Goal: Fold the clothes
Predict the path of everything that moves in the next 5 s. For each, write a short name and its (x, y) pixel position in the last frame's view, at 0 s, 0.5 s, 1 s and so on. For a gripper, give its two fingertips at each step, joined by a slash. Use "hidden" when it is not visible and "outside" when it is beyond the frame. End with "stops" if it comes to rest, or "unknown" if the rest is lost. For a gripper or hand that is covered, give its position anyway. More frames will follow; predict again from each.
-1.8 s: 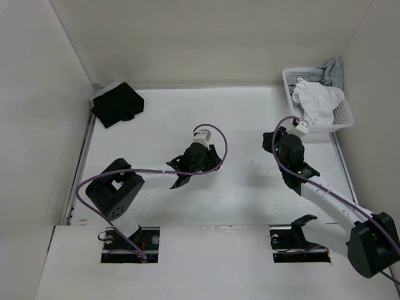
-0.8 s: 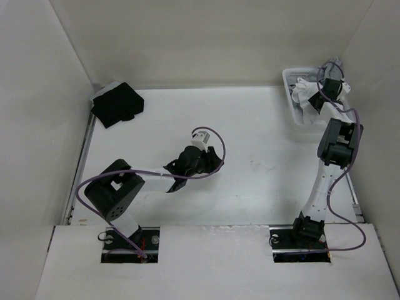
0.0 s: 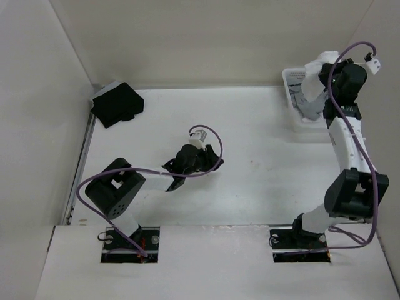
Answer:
white tank top: (316, 75) (234, 136) (211, 154) (210, 154) (212, 154) (228, 155) (241, 153) (223, 147) (226, 174) (228, 188) (223, 179)
robot's left gripper: (217, 160)/(223, 160) (187, 146)/(193, 145) (169, 161)/(173, 159) (180, 163)/(188, 160) (181, 158)/(188, 155) (178, 149)/(185, 147) (169, 141)/(175, 138) (170, 143)/(176, 140) (167, 141)/(173, 138) (188, 172)/(196, 169) (214, 169)/(215, 169)
robot's right gripper: (326, 64)/(326, 64) (242, 103)/(247, 105) (228, 166)/(229, 166) (236, 184)/(244, 186) (235, 182)/(238, 183) (232, 155)/(232, 155) (252, 91)/(252, 91) (218, 85)/(218, 85) (242, 105)/(242, 105) (248, 179)/(248, 179) (246, 172)/(246, 172)

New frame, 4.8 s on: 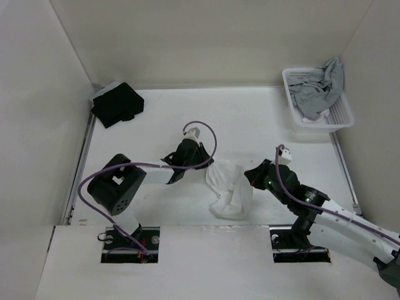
white tank top: (229, 189) (218, 168) (219, 168) (219, 168) (217, 151) (211, 118) (214, 122) (209, 123) (209, 109) (207, 148) (207, 154)
robot's left gripper: (212, 160)/(213, 160) (194, 117)/(202, 114) (198, 187)/(206, 188) (205, 197)/(208, 197) (181, 111)/(182, 111) (154, 87)/(155, 86) (164, 91)/(166, 90) (164, 66)/(165, 65) (168, 143)/(169, 142) (174, 177)/(175, 176) (163, 164)/(164, 163)
robot's right gripper: (246, 171)/(246, 171) (250, 171)/(250, 171) (258, 168)/(258, 168) (257, 169)/(257, 169) (253, 127)/(253, 127) (275, 100)/(275, 100) (261, 91)/(261, 91) (249, 64)/(249, 64) (245, 145)/(245, 145) (241, 190)/(241, 190) (245, 178)/(245, 178)

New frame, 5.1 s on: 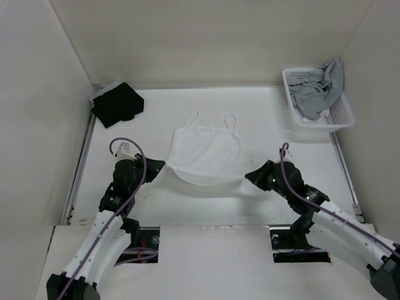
white tank top: (207, 153) (209, 136) (210, 132) (210, 132) (210, 132) (209, 133) (209, 148) (210, 164) (210, 160) (211, 163) (209, 168)
robot's left gripper: (163, 163)/(164, 162) (171, 112)/(171, 111) (165, 123)/(168, 119) (167, 147)/(171, 143) (172, 143)/(174, 141) (172, 143)/(173, 142) (163, 138)/(164, 137) (162, 149)/(163, 149) (168, 137)/(169, 136) (164, 160)/(165, 159) (160, 168)/(162, 165)
robot's right gripper: (246, 175)/(246, 175) (254, 122)/(254, 122) (247, 119)/(250, 122) (244, 153)/(248, 155) (244, 154)/(248, 157) (245, 153)/(245, 153) (253, 149)/(253, 149) (254, 163)/(254, 163) (252, 141)/(252, 141) (254, 167)/(254, 167) (246, 183)/(248, 184)

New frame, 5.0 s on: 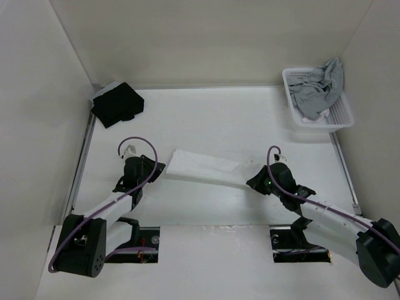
white tank top: (209, 169) (208, 170) (208, 170) (208, 170) (208, 170) (211, 171) (219, 169) (215, 169) (211, 168) stops
robot's left gripper: (162, 166)/(163, 164) (178, 156)/(181, 155) (180, 154)/(183, 152) (176, 155)/(178, 153) (174, 147)/(178, 144) (182, 149)/(185, 147) (186, 151)/(189, 149) (178, 149)/(181, 147) (194, 162)/(196, 160) stops
robot's right gripper: (247, 182)/(247, 182) (248, 174)/(248, 174) (244, 165)/(244, 165) (249, 160)/(252, 162) (240, 171)/(245, 175) (247, 169)/(247, 169) (235, 155)/(235, 155) (193, 158)/(199, 159) (209, 159)/(209, 159) (204, 160)/(204, 160) (205, 152)/(205, 152)

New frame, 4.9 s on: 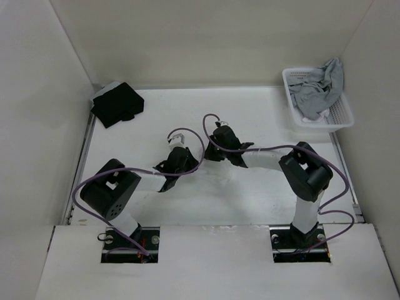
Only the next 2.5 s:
robot's left gripper: (195, 162)/(198, 162) (192, 164)/(195, 163) (199, 157)/(201, 156) (198, 161)/(200, 160) (188, 157)/(195, 155) (165, 161)/(176, 156)
robot's right gripper: (204, 155)/(204, 155) (206, 146)/(206, 146) (217, 151)/(217, 151) (226, 158)/(226, 158) (229, 150)/(229, 150) (250, 145)/(257, 148)

